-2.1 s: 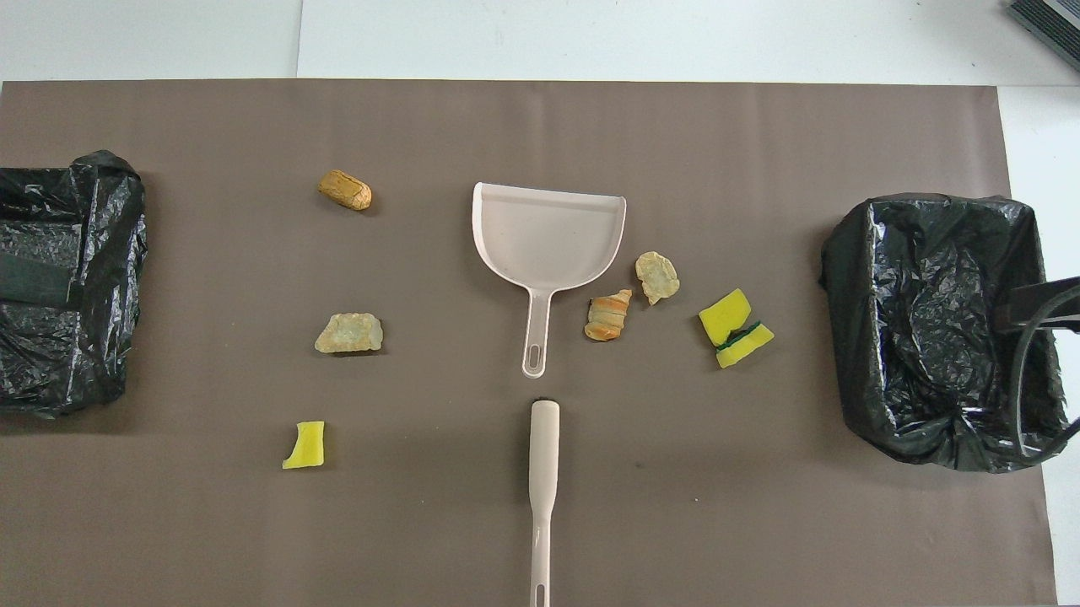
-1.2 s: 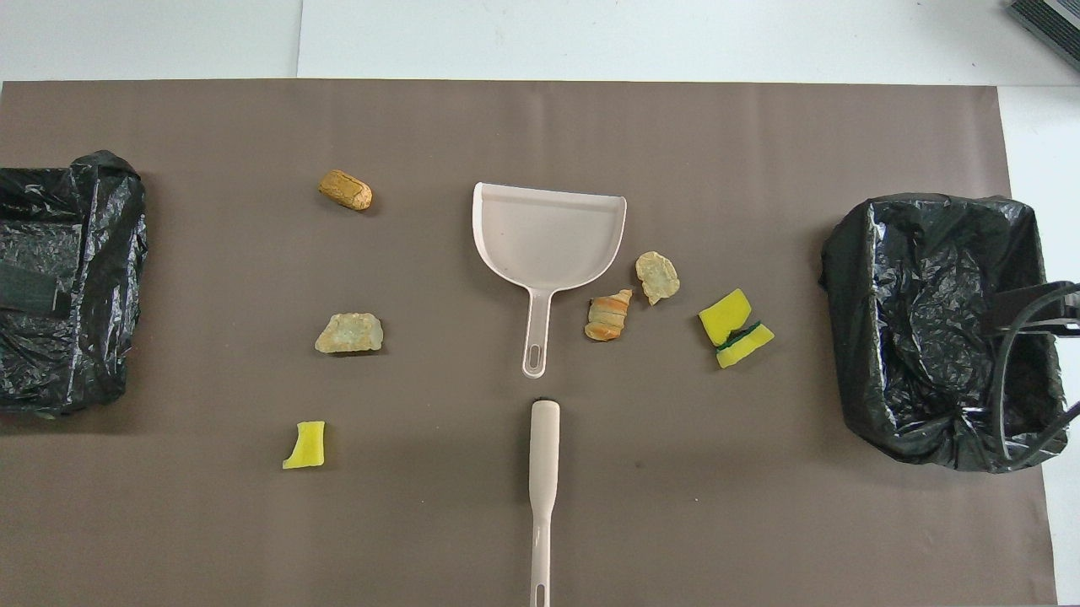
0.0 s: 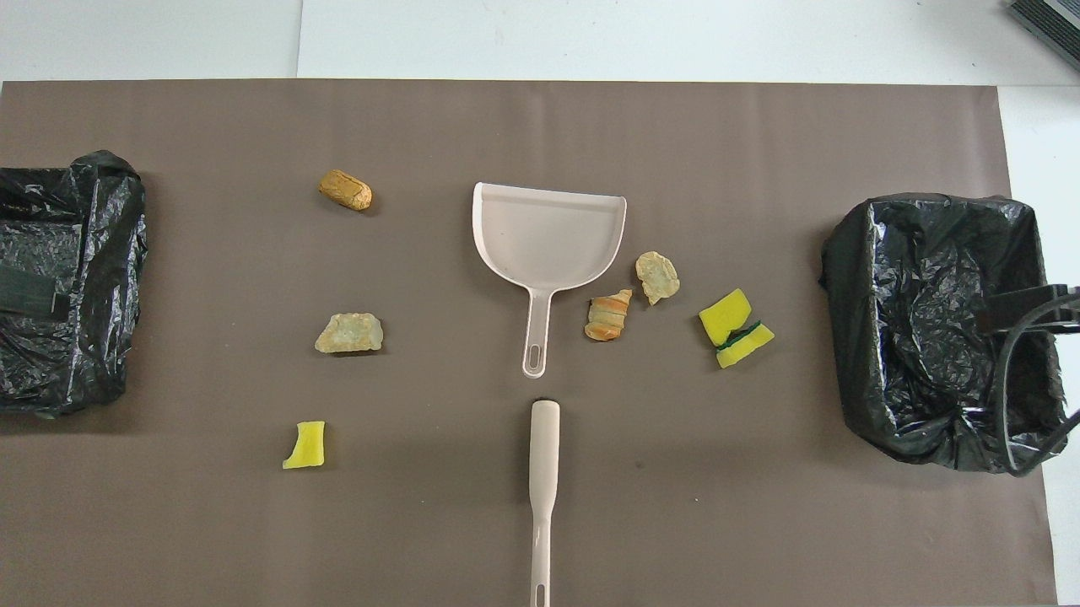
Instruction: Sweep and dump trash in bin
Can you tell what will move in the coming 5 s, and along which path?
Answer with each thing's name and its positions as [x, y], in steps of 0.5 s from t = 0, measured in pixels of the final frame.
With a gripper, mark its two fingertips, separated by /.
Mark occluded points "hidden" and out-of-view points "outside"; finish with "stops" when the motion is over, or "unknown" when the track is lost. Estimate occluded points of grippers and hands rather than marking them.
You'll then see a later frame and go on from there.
beige hand brush: [543, 502] [543, 502] [543, 502] [543, 502] [543, 502] [543, 502] [543, 502] [543, 503] [542, 504] [514, 511] [322, 506]
robot's left gripper: [56, 309]/outside [55, 310]/outside [55, 310]/outside [61, 312]/outside [244, 427]/[151, 407] [411, 542]/[334, 514] [538, 592]/[465, 574] [571, 575]/[507, 564] [545, 573]/[524, 570] [489, 556]/[469, 556] [345, 572]/[323, 580]
robot's right gripper: outside/[984, 322] outside/[984, 322] [1077, 324]/[980, 323] [875, 282]/[787, 278] [706, 248]/[635, 237] [685, 246]/[616, 236] [681, 243]/[613, 233] [680, 244]/[612, 234] [679, 245]/[612, 235] [678, 246]/[610, 236] [609, 288]/[544, 277]

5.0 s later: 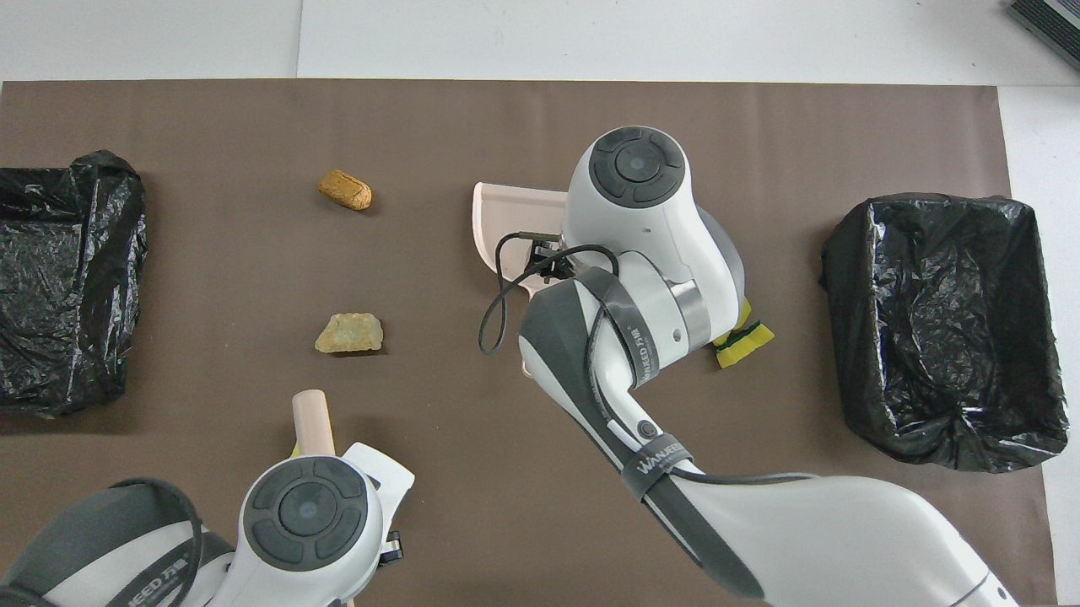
beige dustpan: [547, 250] [547, 250] [547, 250] [546, 250] [541, 251] [561, 235] [560, 261] [523, 328] [506, 359] [496, 368] [495, 367]
beige hand brush: [324, 504] [284, 536] [299, 509] [321, 450] [336, 409] [323, 390] [317, 396] [326, 398] [344, 389] [385, 399] [426, 417]
large croissant piece: [349, 334] [349, 334] [349, 334] [349, 334] [354, 327] [362, 317] [364, 321] [373, 320] [392, 319] [428, 326] [459, 335]
yellow sponge piece: [305, 445] [305, 445] [314, 437] [345, 404] [365, 371] [369, 358] [367, 357] [371, 356] [386, 355] [420, 357] [447, 365]
robot's left gripper: [349, 569]/[326, 577] [322, 592]/outside [352, 554]/[336, 568] [372, 475]/[356, 488] [358, 434]/[339, 441] [327, 439]/[307, 443] [333, 455]/[313, 457] [339, 451]/[320, 453] [362, 445]/[344, 446] [418, 475]/[399, 474] [439, 489]/[418, 488]
robot's right gripper: [612, 287]/[547, 276] [569, 323]/[506, 316] [573, 341]/[513, 338] [546, 337]/[522, 334] [552, 334]/[530, 335] [647, 308]/[626, 317] [648, 330]/[632, 347] [625, 375]/[617, 396] [604, 386]/[597, 407] stops

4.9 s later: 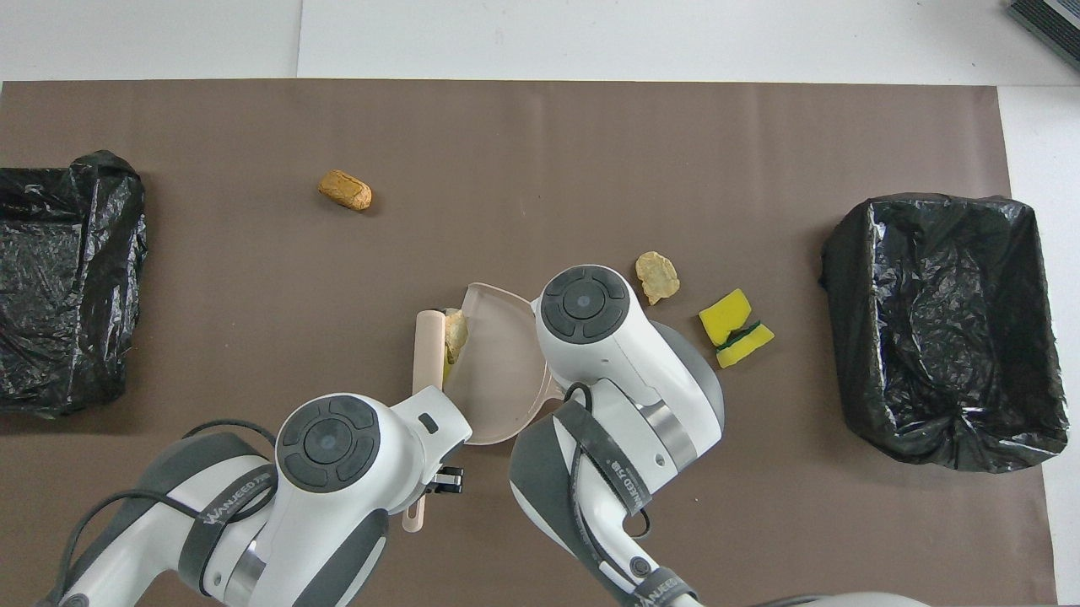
beige dustpan: [496, 368] [491, 366] [491, 366] [491, 366] [490, 365] [489, 363] [488, 361] [490, 362] [492, 363] [494, 359] [524, 328]
beige hand brush: [424, 416] [435, 421] [411, 402] [339, 327] [287, 220] [280, 195] [329, 261] [368, 324] [384, 357] [371, 382] [344, 410]
small brown bread roll: [344, 189] [344, 189] [344, 189] [344, 189] [344, 189] [344, 189] [405, 239] [455, 279] [477, 295] [484, 295] [516, 256]
large croissant piece: [452, 332] [487, 345] [488, 346] [488, 346] [488, 344] [488, 343] [487, 340] [488, 341] [489, 341] [489, 340] [517, 304]
yellow sponge piece: [444, 361] [459, 381] [456, 386] [456, 386] [456, 385] [454, 383] [453, 380] [455, 382] [457, 383] [457, 380] [481, 343]
robot's left gripper: [437, 487]/[418, 486] [439, 490]/[419, 489] [369, 435]/[349, 433] [271, 334]/[251, 328] [250, 269]/[233, 262] [257, 258]/[241, 250] [293, 315]/[281, 304] [332, 386]/[321, 373] [361, 437]/[349, 423] [329, 469]/[311, 457] [324, 492]/[303, 488]
robot's right gripper: [600, 389]/[593, 410] [598, 389]/[591, 410] [597, 388]/[590, 409] [597, 388]/[590, 409] [596, 387]/[589, 408] [595, 386]/[588, 407] [594, 385]/[587, 405] [598, 388]/[591, 409] [597, 387]/[589, 407] [597, 385]/[590, 406] [647, 350]/[637, 372]

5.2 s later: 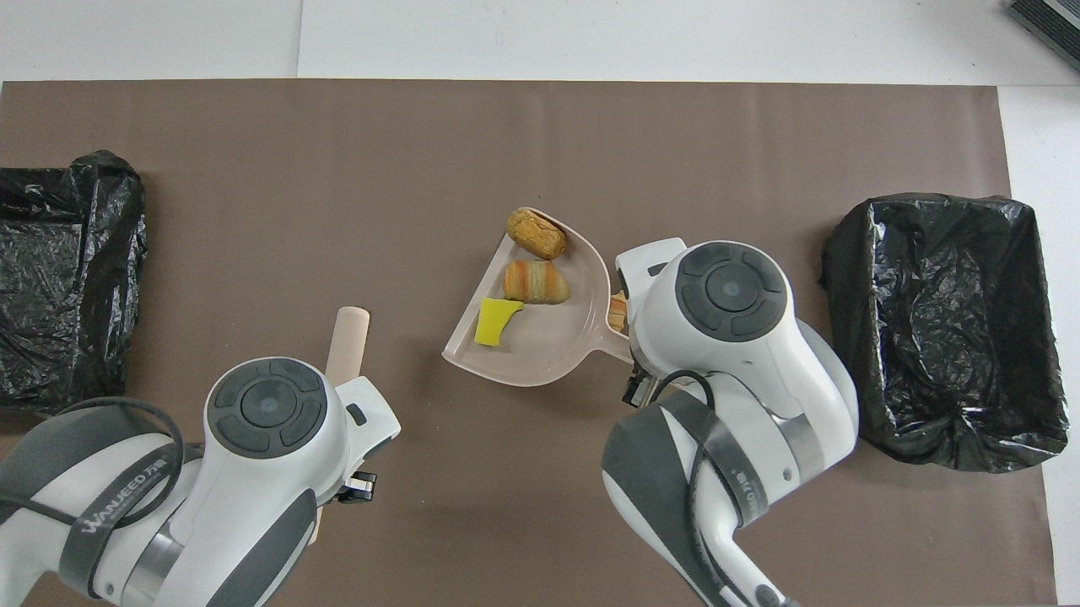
beige dustpan: [543, 309] [666, 244] [770, 215] [861, 218] [1003, 273] [1066, 316] [1068, 323] [1072, 317] [1043, 276] [957, 220] [850, 179]
beige hand brush: [332, 422] [409, 496] [486, 554] [502, 571] [509, 576] [515, 572] [518, 566] stops
small brown bread roll: [537, 233] [660, 166] [758, 137] [848, 140] [985, 201] [1005, 257] [950, 290] [933, 307] [933, 305] [933, 305] hidden
large croissant piece: [535, 282] [658, 220] [758, 192] [846, 194] [989, 249] [1014, 298] [980, 313] [988, 316] [992, 317] [992, 317] hidden
yellow sponge piece: [496, 320] [615, 258] [715, 234] [805, 240] [965, 300] [1025, 349] [1001, 356] [990, 355] [987, 356] [987, 356] hidden
robot's left gripper: [342, 505]/[321, 503] [419, 576]/[399, 572] outside outside outside outside [545, 596]/[475, 595] [484, 508]/[407, 507] [413, 445]/[331, 441] [330, 396]/[243, 385] [281, 380]/[191, 365]
robot's right gripper: [683, 333]/[672, 354] [787, 289]/[775, 311] [949, 266]/[940, 288] outside outside outside outside outside outside outside [916, 263]/[891, 279]

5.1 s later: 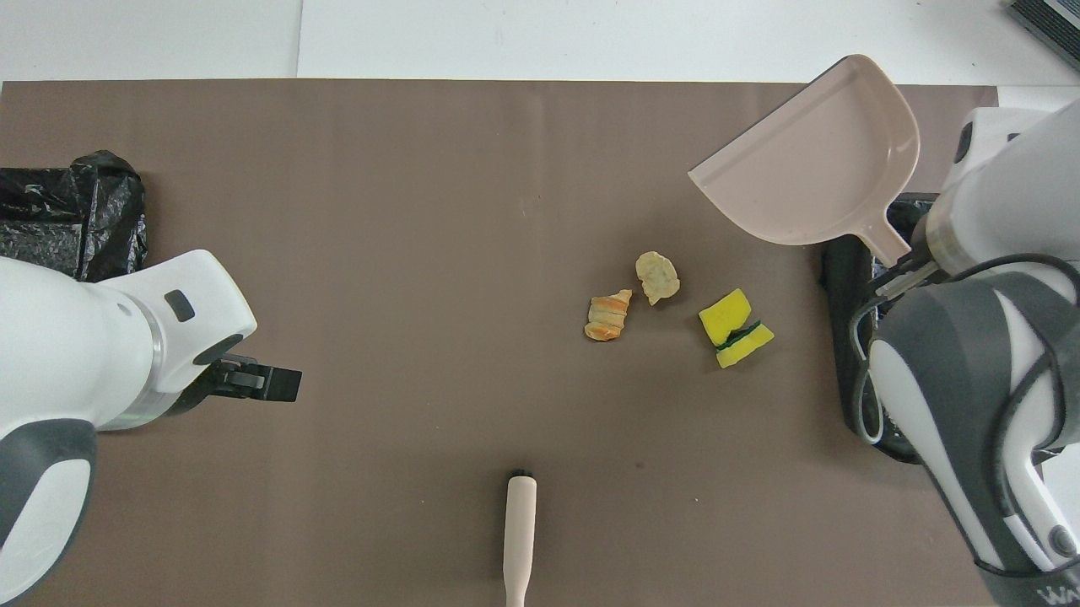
beige dustpan: [823, 169] [670, 192] [601, 209] [542, 223] [514, 233] [506, 246] stops
robot's left gripper: [277, 377]/[185, 362] [266, 371]/[173, 355] [261, 367]/[168, 351] [257, 365]/[164, 349] [254, 363]/[161, 348] [249, 362]/[155, 347] [248, 362]/[155, 347] [248, 362]/[155, 347] [232, 349]/[131, 334] [230, 328]/[127, 312] [269, 321]/[170, 304]
robot's right gripper: [864, 274]/[837, 286] [697, 294]/[671, 297] [566, 318]/[542, 315] [516, 318]/[495, 315] [509, 326]/[488, 324] [525, 327]/[486, 325] [581, 292]/[514, 286] [624, 381]/[547, 380] [598, 558]/[523, 551] outside/[496, 605] outside

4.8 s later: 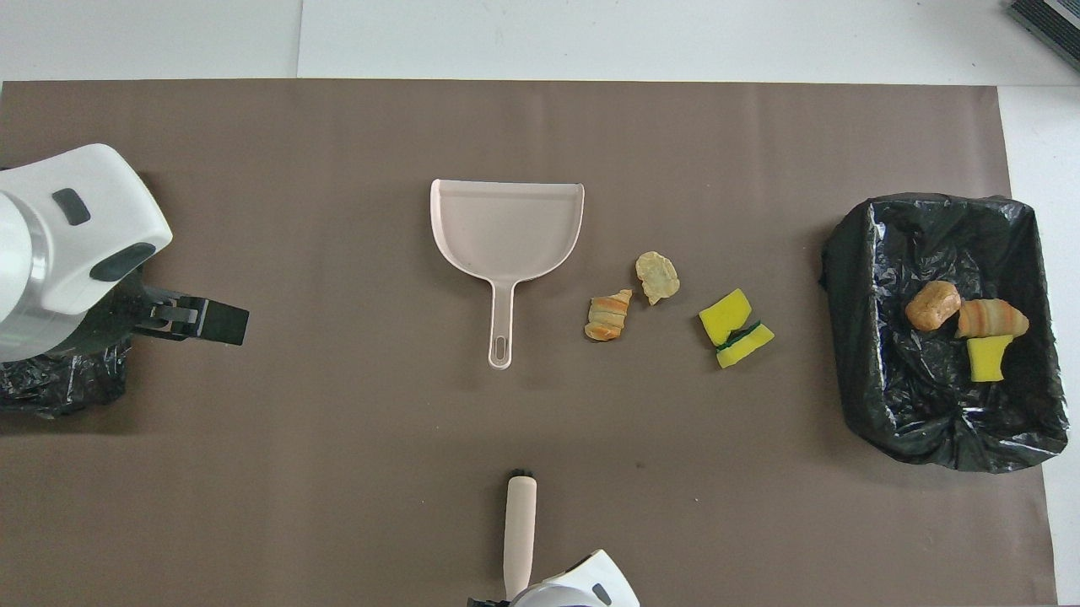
beige dustpan: [506, 246] [506, 246] [506, 246] [506, 246] [506, 246] [506, 246] [478, 276] [482, 309] [496, 349] stops
beige hand brush: [518, 563] [518, 563] [523, 568] [553, 557] [685, 500] [754, 451] [773, 379] [727, 369] [696, 357] [735, 334] [656, 363]
small striped croissant piece: [607, 315] [607, 315] [607, 315] [607, 315] [607, 315] [607, 315] [607, 315] [603, 315] [587, 312] [586, 313] [567, 327]
pale bread piece: [656, 277] [656, 277] [656, 277] [656, 277] [656, 277] [656, 277] [656, 277] [652, 275] [635, 272] [638, 274] [607, 292]
yellow-green sponge piece: [724, 315] [724, 315] [724, 315] [724, 315] [724, 315] [724, 315] [715, 319] [670, 328] [616, 321] [616, 323] [594, 342]
yellow-green sponge piece: [744, 344] [744, 344] [744, 344] [744, 344] [744, 344] [744, 344] [732, 343] [695, 345] [645, 343] [645, 346] [623, 356]
robot's left gripper: [228, 324]/[126, 311] [398, 312]/[312, 297] [500, 308]/[431, 301] [520, 313]/[457, 306] [519, 308]/[482, 304] [486, 308]/[466, 301] [429, 334]/[415, 317] [419, 364]/[411, 343] [420, 383]/[413, 361] stops
robot's right gripper: outside outside outside outside/[562, 605] [738, 513]/[717, 512] [827, 431]/[806, 432] [779, 404]/[760, 406] [698, 396]/[681, 397] [722, 383]/[703, 384] [741, 358]/[723, 362] [667, 390]/[651, 394]

